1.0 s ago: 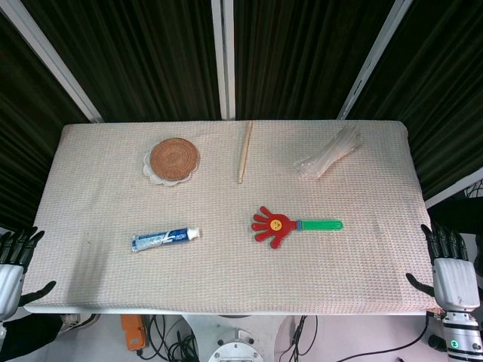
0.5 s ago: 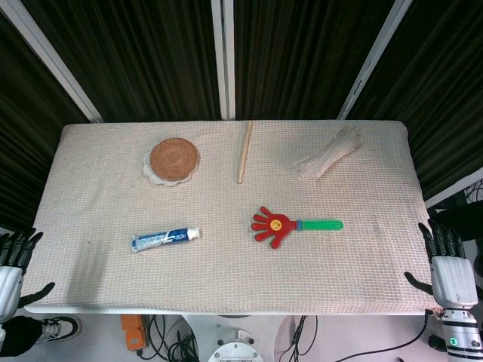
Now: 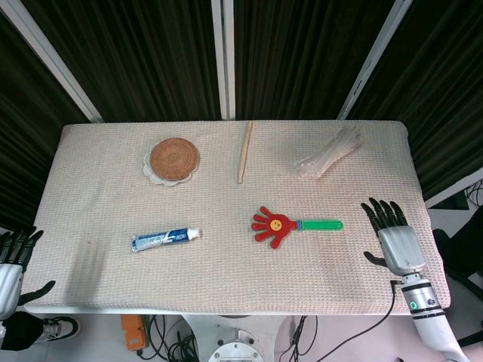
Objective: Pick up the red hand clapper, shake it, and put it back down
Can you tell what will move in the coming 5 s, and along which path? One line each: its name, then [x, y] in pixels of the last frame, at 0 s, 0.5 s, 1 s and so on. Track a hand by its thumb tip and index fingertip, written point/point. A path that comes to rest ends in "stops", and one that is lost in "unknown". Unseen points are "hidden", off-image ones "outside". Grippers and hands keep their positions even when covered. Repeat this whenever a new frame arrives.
red hand clapper with green handle: [294, 225] [294, 225] [294, 225] [294, 225] [293, 225] [289, 222] [284, 219] [285, 210] [295, 197] [291, 208] [307, 210]
right robot hand: [365, 253]/[362, 204] [316, 239]/[306, 195] [299, 235]/[292, 201] [292, 232]/[287, 211] [291, 229]/[288, 216] [288, 227]/[286, 215] [282, 223]/[281, 211] [284, 216]/[285, 203] [297, 210]/[300, 189] [294, 216]/[293, 199] [305, 216]/[300, 201]

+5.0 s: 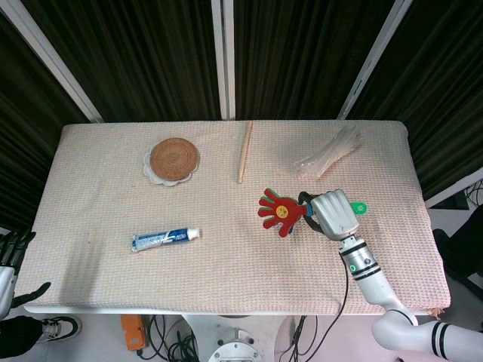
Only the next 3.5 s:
red hand clapper with green handle: [307, 210] [302, 198] [320, 182] [300, 205] [304, 211] [292, 217] [293, 232] [293, 232]
right robot hand: [305, 216]/[300, 201] [306, 209]/[307, 189] [321, 208]/[324, 180] [301, 212]/[300, 197] [303, 216]/[300, 203] [294, 223]/[294, 211] [295, 242]/[294, 195] [374, 256]/[379, 210]

